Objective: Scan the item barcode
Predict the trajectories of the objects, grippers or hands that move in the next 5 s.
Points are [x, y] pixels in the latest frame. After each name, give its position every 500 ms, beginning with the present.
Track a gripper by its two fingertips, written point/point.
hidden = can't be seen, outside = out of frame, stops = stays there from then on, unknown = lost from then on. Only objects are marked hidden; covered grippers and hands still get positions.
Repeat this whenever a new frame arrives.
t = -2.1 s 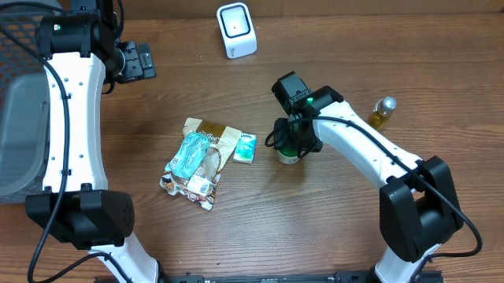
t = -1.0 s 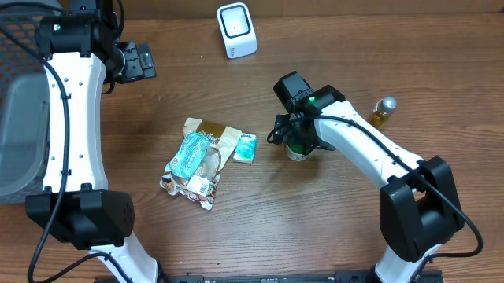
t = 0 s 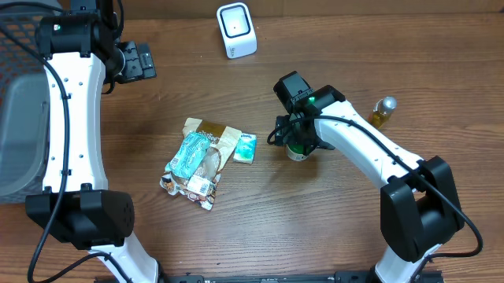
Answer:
small jar with green lid: [298, 146] [298, 146] [298, 146] [298, 146] [299, 146] [299, 145] [284, 147] [268, 154] [263, 158] [262, 157] [267, 155]
robot's right gripper: [293, 143]/[328, 142] [293, 144]/[328, 143] [293, 145]/[325, 145] [294, 149]/[322, 149] [296, 146]/[323, 147] [300, 146]/[322, 147] [284, 141]/[304, 147] [262, 149]/[278, 162] [258, 149]/[273, 166] stops

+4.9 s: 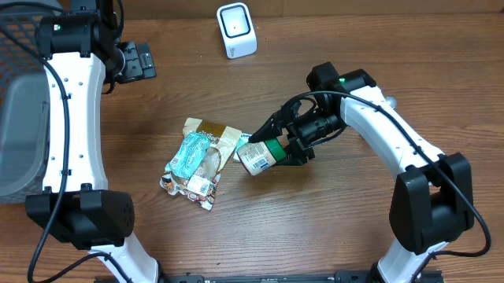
small jar with green lid: [261, 156] [291, 150] [291, 72] [258, 12] [249, 9] [240, 6] [239, 7] [239, 7] [240, 10] hidden [295, 107]
robot's right gripper: [257, 147]/[271, 164] [290, 143]/[311, 149] [290, 59]/[313, 59] [254, 22]/[276, 18] [245, 16]/[264, 13] [242, 12]/[261, 10] [241, 19]/[260, 17] [241, 18]/[260, 16] [242, 23]/[260, 21] [243, 11]/[262, 8] [292, 91]/[314, 86]

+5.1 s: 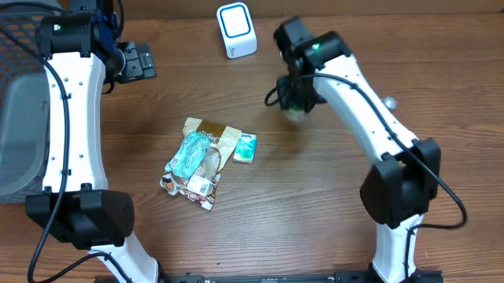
small jar with green lid: [295, 107] [304, 138] [304, 138] [310, 139] [325, 141] [353, 145] [365, 147] stops
robot's right gripper: [295, 108]/[317, 102] [299, 140]/[327, 134] [290, 122]/[326, 115] [278, 122]/[282, 122] [321, 139]/[327, 139] [350, 141]/[356, 141] [288, 141]/[312, 142] [278, 144]/[302, 144] [278, 144]/[302, 143] [277, 143]/[302, 143] [272, 141]/[303, 141]

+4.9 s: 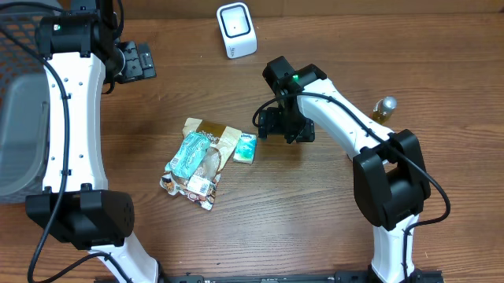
teal tissue pack: [245, 149] [245, 149] [245, 149] [245, 149] [265, 145] [266, 143] stops
robot's right gripper: [273, 142]/[304, 141] [271, 144]/[289, 145] [255, 150]/[267, 151] [257, 154]/[265, 155] [280, 152]/[286, 153] [278, 149]/[287, 150] [267, 144]/[299, 148] [278, 145]/[288, 146] [280, 144]/[286, 145] [276, 145]/[286, 147] [278, 146]/[283, 147]

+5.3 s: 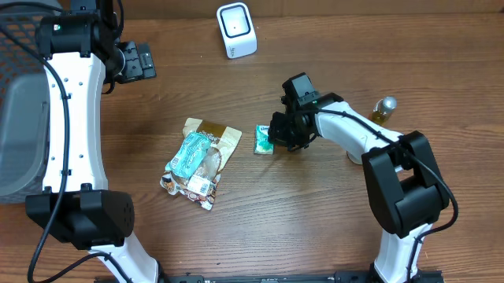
teal tissue pack: [265, 140] [276, 133] [290, 125] [297, 132] [298, 137] [298, 137] [297, 137] [295, 140] [292, 143] [293, 140] [299, 103]
robot's right gripper: [280, 143]/[280, 143] [282, 141]/[282, 141] [298, 127]/[298, 127] [306, 138]/[306, 138] [306, 140]/[306, 140] [306, 140]/[306, 140] [306, 139]/[306, 139] [305, 141]/[305, 141] [297, 154]/[297, 154] [304, 144]/[304, 144] [305, 128]/[305, 128]

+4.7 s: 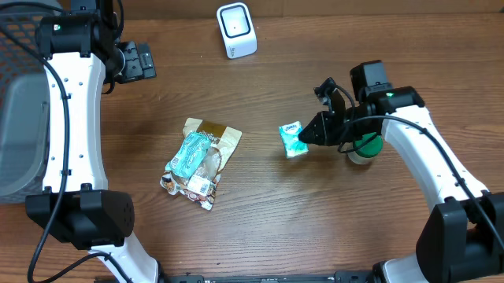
teal tissue pack: [293, 139] [303, 80] [284, 36] hidden hidden [246, 83] [245, 83] [245, 83] [239, 19] [243, 17] [278, 80]
robot's right gripper: [306, 141]/[306, 141] [309, 99]/[309, 99] [306, 39]/[306, 39] [254, 27]/[254, 27] [245, 21]/[245, 21] [259, 86]/[270, 77] [261, 79]/[272, 72] [258, 90]/[264, 86] [254, 27]/[254, 27] [261, 31]/[261, 31] [287, 27]/[287, 27]

